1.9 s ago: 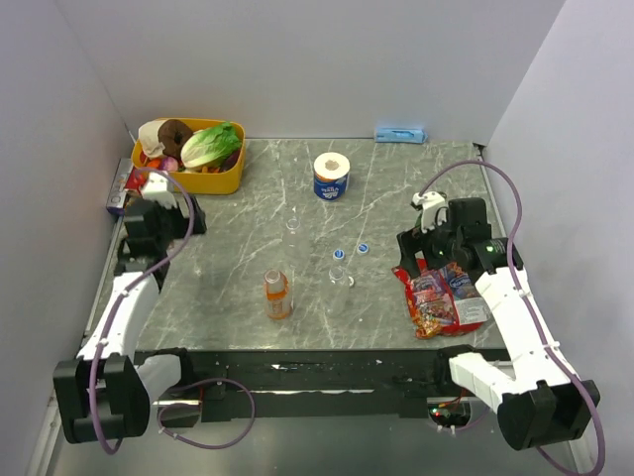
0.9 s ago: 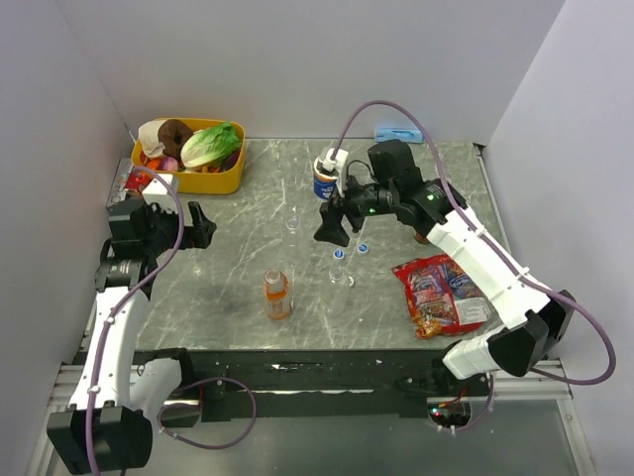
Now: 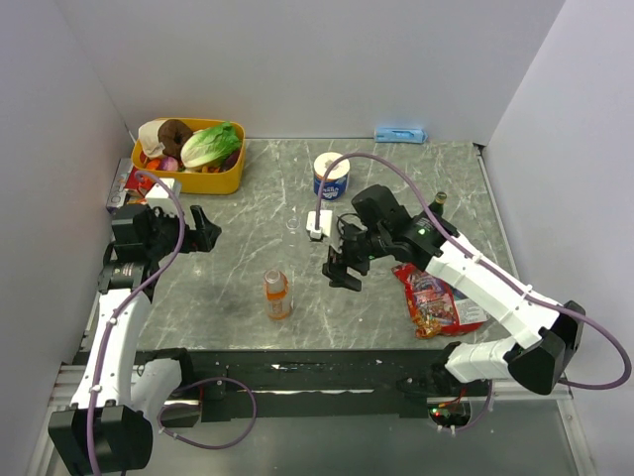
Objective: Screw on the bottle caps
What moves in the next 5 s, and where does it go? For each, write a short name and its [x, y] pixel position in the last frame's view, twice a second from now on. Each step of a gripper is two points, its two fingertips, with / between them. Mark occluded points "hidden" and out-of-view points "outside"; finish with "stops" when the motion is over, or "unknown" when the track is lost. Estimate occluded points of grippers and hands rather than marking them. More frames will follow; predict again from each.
orange drink bottle: [277, 296] [277, 296] [277, 296] [261, 278] [252, 244] [255, 227] stops
robot's left gripper: [189, 226]/[219, 229] [186, 222]/[217, 223] [178, 219]/[210, 219] [174, 218]/[207, 217] [154, 214]/[190, 209] [155, 214]/[191, 210] [156, 215]/[192, 211] [164, 217]/[198, 213] [172, 217]/[205, 216] [178, 217]/[210, 217] [255, 249]/[269, 282]
robot's right gripper: [330, 284]/[333, 253] [279, 273]/[280, 241] [271, 282]/[271, 254] [252, 268]/[252, 258] [240, 224]/[242, 215] [241, 217]/[243, 206] [241, 219]/[248, 199] [237, 218]/[249, 188] [320, 268]/[328, 236] [329, 281]/[331, 267] [329, 268]/[331, 256]

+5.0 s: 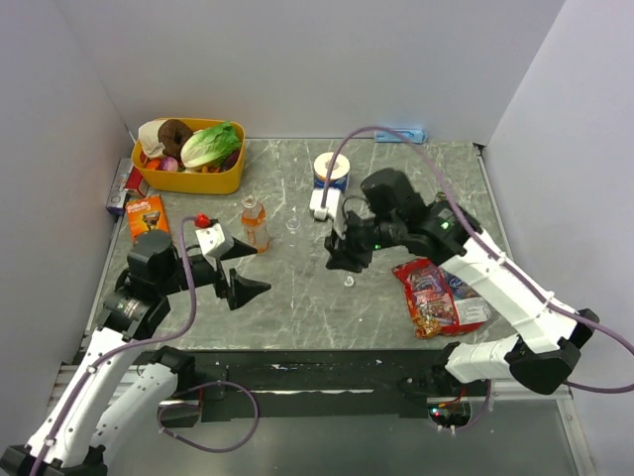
clear plastic bottle: [333, 283] [315, 280] [307, 273] [305, 263] [301, 260] [297, 259] [289, 262] [281, 274] [275, 273] [272, 267] [270, 265]
robot's left gripper: [257, 251]/[271, 284] [292, 273]/[299, 307] [308, 272]/[314, 305] [308, 270]/[315, 303] [309, 268]/[317, 299] [310, 269]/[317, 294] [291, 272]/[297, 295] [280, 276]/[288, 299] [274, 274]/[284, 295] [270, 270]/[281, 290] [270, 269]/[281, 289]
robot's right gripper: [327, 265]/[329, 252] [308, 258]/[311, 248] [298, 253]/[302, 243] [301, 237]/[305, 228] [296, 237]/[300, 228] [293, 234]/[296, 225] [326, 205]/[338, 177] [357, 258]/[358, 238] [362, 255]/[360, 236] [361, 254]/[360, 239] [362, 256]/[361, 244]

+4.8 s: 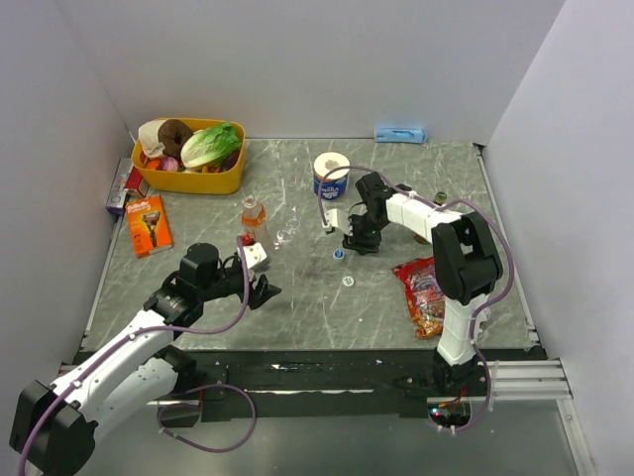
clear plastic bottle: [270, 266] [270, 265] [276, 277] [295, 301] [297, 309] [294, 311] [293, 311] [292, 311] [292, 308] [293, 298] [294, 288]
robot's left gripper: [270, 269]/[281, 289] [271, 270]/[281, 289] [277, 278]/[285, 299] [304, 308]/[305, 331] [309, 306]/[309, 330] [308, 307]/[308, 331] [307, 307]/[308, 331] [305, 306]/[307, 329] [304, 302]/[308, 325] [298, 290]/[306, 312] [292, 281]/[303, 300]
robot's right gripper: [361, 254]/[360, 241] [361, 255]/[360, 245] [363, 259]/[363, 250] [352, 269]/[350, 256] [339, 290]/[333, 278] [332, 297]/[324, 286] [327, 299]/[319, 288] [326, 298]/[318, 288] [325, 295]/[317, 284] [313, 284]/[310, 272] [310, 262]/[315, 253]

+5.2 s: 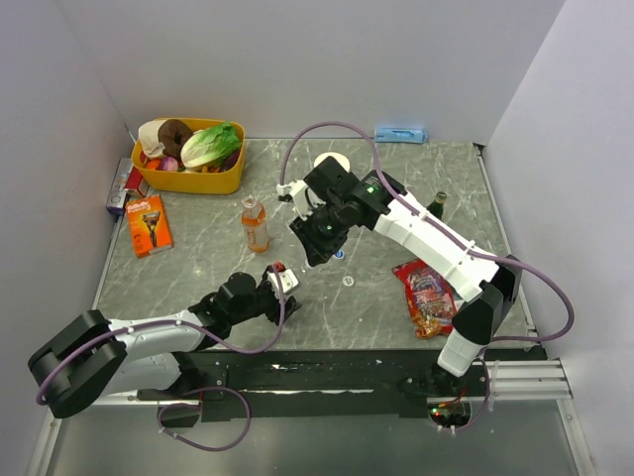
clear plastic bottle: [295, 286] [297, 285] [301, 298] [302, 302] [302, 302] [302, 302] [300, 299] [297, 288] [295, 281] [299, 286] [301, 299]
blue bottle cap: hidden hidden [329, 278] hidden hidden hidden hidden [313, 259] [310, 254] [317, 258] hidden
robot's left gripper: [290, 283]/[302, 302] [303, 279]/[312, 299] [306, 295]/[310, 318] [312, 295]/[313, 318] [312, 295]/[313, 319] [310, 295]/[311, 319] [306, 290]/[309, 313] [299, 282]/[308, 302] [293, 279]/[304, 298] [302, 289]/[309, 310] [308, 294]/[310, 317]
robot's right gripper: [312, 264]/[318, 256] [307, 265]/[322, 235] [348, 295]/[337, 260] [341, 293]/[327, 273] [340, 295]/[329, 283] [337, 294]/[329, 285] [329, 287]/[322, 278] [315, 263]/[315, 254] [306, 251]/[312, 246] [328, 267]/[325, 238] [335, 293]/[319, 268]

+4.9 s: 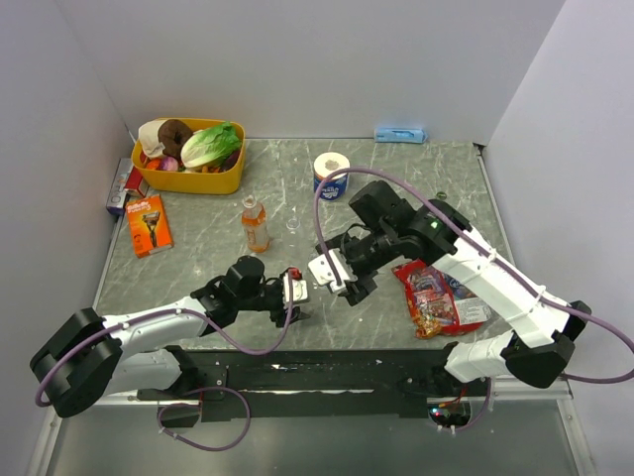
clear plastic bottle: [301, 298] [301, 300] [300, 296] [296, 281] [301, 281] [302, 290] [302, 296] [300, 287] [299, 276] stops
blue bottle cap: hidden hidden hidden [311, 251] [320, 258] hidden hidden hidden [320, 251] stops
robot's left gripper: [308, 293]/[310, 316] [308, 294]/[309, 318] [305, 292]/[308, 315] [278, 276]/[291, 293] [294, 275]/[305, 294] [303, 300]/[303, 323] [305, 298]/[304, 321] [294, 277]/[303, 297] [281, 267]/[295, 284] [301, 279]/[310, 300] [303, 279]/[310, 301]
robot's right gripper: [338, 294]/[321, 266] [331, 292]/[319, 277] [328, 286]/[322, 276] [312, 258]/[316, 252] [320, 225]/[327, 207] [348, 296]/[336, 272] [330, 293]/[322, 280] [320, 261]/[320, 251] [317, 236]/[325, 235] [336, 268]/[331, 232] [321, 262]/[317, 244]

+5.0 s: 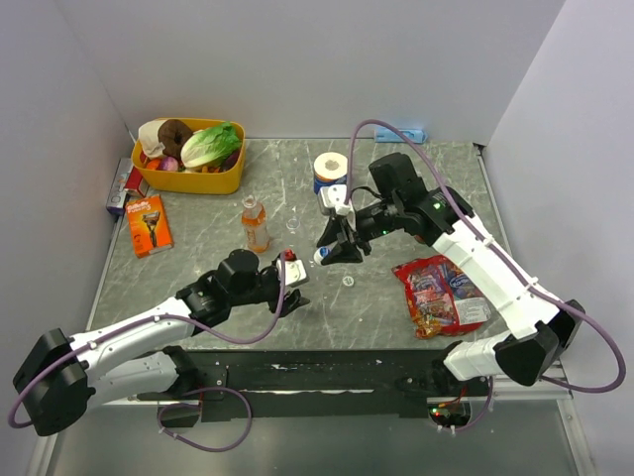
clear plastic bottle: [301, 279] [310, 265] [338, 252] [356, 231] [369, 210] [369, 208] [369, 208] [369, 208] hidden hidden [369, 208]
clear plastic bottle: [294, 246] [294, 246] [294, 246] [294, 246] [294, 246] [294, 246] [294, 246] [294, 246] [294, 246] [298, 249] [307, 245]
blue bottle cap: [322, 253] [314, 242] hidden hidden hidden hidden hidden hidden hidden hidden hidden
robot's left gripper: [303, 279]/[310, 301] [298, 271]/[311, 288] [296, 268]/[314, 297] [284, 278]/[300, 307] [279, 272]/[295, 301] [279, 276]/[294, 305] [278, 274]/[293, 303] [244, 249]/[269, 273] [225, 246]/[253, 267] [201, 208]/[235, 233] [236, 261]/[256, 289]
robot's right gripper: [321, 261]/[317, 246] [307, 237]/[310, 231] [335, 238]/[339, 229] [364, 196]/[370, 188] [365, 190]/[371, 184] [366, 189]/[377, 180] [363, 184]/[378, 172] [301, 216]/[309, 190] [289, 230]/[295, 212] [291, 229]/[293, 222] [306, 224]/[307, 214]

